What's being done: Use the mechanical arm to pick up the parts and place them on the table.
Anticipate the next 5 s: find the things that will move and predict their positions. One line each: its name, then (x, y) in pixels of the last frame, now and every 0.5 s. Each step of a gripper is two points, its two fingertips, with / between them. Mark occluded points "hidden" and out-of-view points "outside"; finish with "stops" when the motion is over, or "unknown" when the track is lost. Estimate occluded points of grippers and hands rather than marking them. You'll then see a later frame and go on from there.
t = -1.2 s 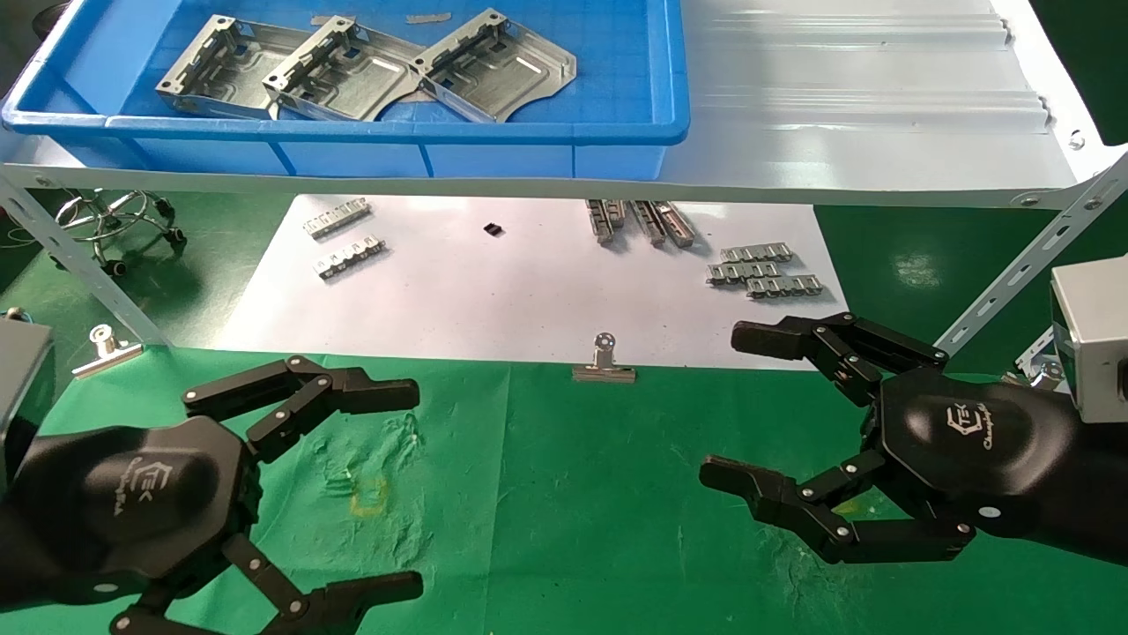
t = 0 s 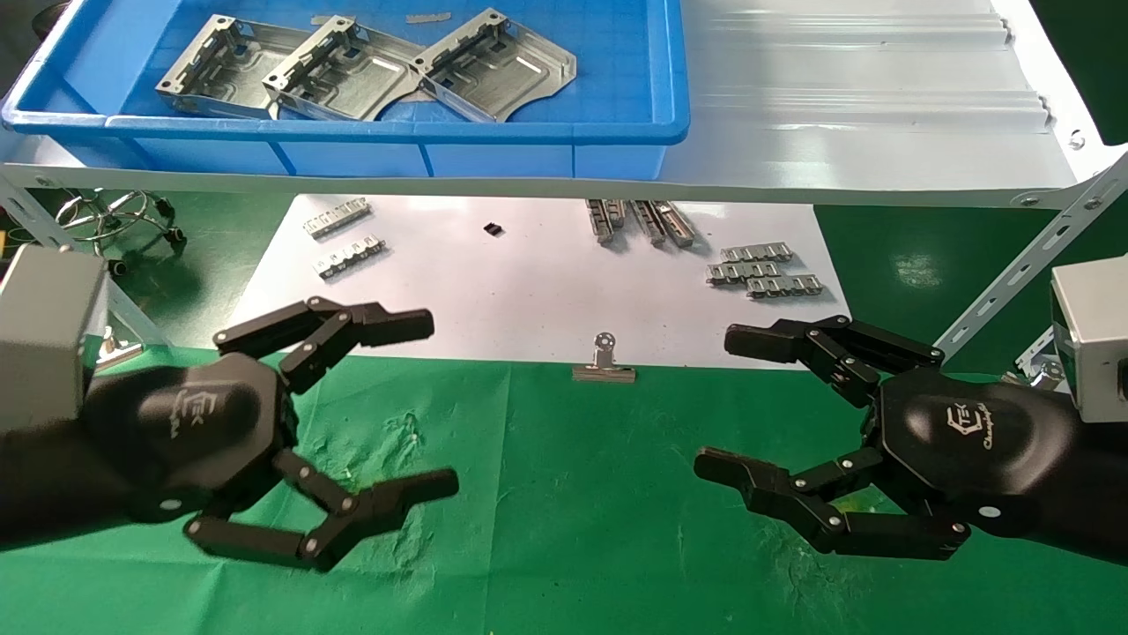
silver metal bracket: (236, 69) (236, 69) (236, 69) (236, 69) (236, 69) (235, 69) (233, 69) (239, 69) (238, 54) (270, 39) (333, 72)
silver metal bracket: (346, 72) (346, 72) (346, 72) (346, 72) (346, 72) (343, 72) (341, 72) (346, 77) (357, 87) stops
robot's left gripper: (450, 447)/(428, 321) (463, 206)/(414, 126) (394, 68)/(332, 21) (310, 29)/outside (239, 14)/outside (233, 41)/(160, 15) (234, 53)/(173, 29) (215, 45)/(182, 31) (197, 22)/(185, 17) outside outside
robot's right gripper: (710, 452)/(730, 325) (699, 429)/(714, 338) (692, 396)/(698, 361) (693, 382)/(694, 374) stops

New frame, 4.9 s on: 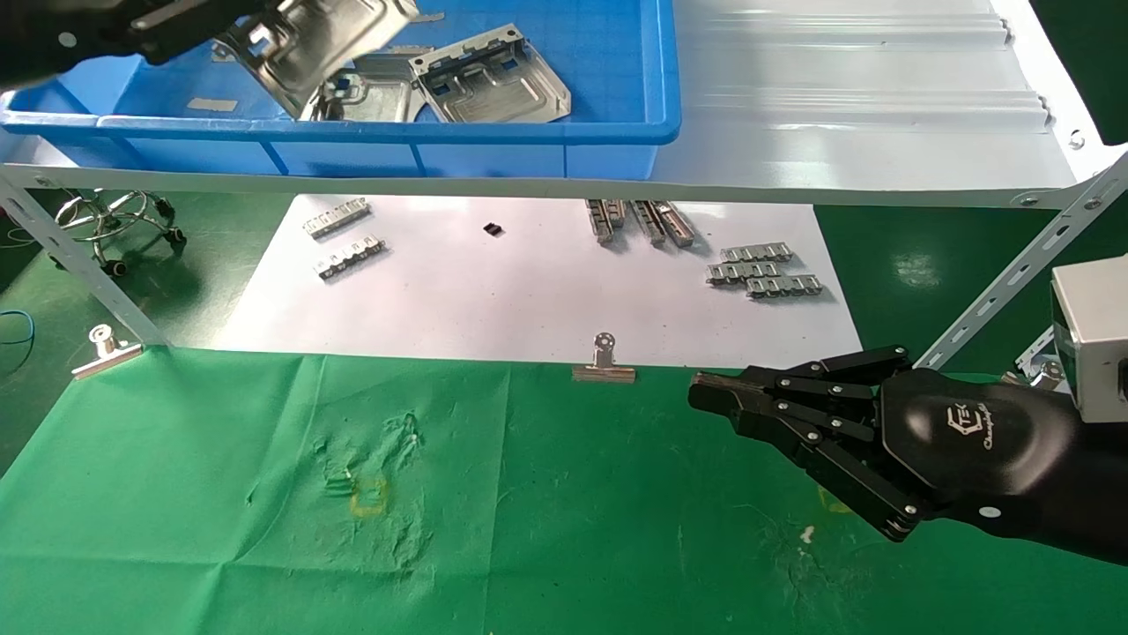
silver metal bracket: (317, 32) (395, 235) (375, 422) (354, 502) stops
robot's left gripper: outside (380, 159)/(376, 142) (381, 387)/(382, 372) (368, 449)/(370, 436) (369, 457)/(371, 446) (370, 453)/(371, 439) (390, 471)/(392, 430) (405, 499)/(404, 411) (417, 514)/(412, 398) (424, 527)/(417, 396) (420, 550)/(415, 401)
robot's right gripper: (693, 381)/(694, 374) (693, 381)/(694, 374) (693, 381)/(694, 374) (693, 381)/(694, 374) (693, 381)/(694, 374) (693, 381)/(694, 374) (693, 381)/(694, 374) (692, 387)/(695, 369) (694, 412)/(705, 349) (705, 444)/(724, 329) (713, 457)/(733, 323)

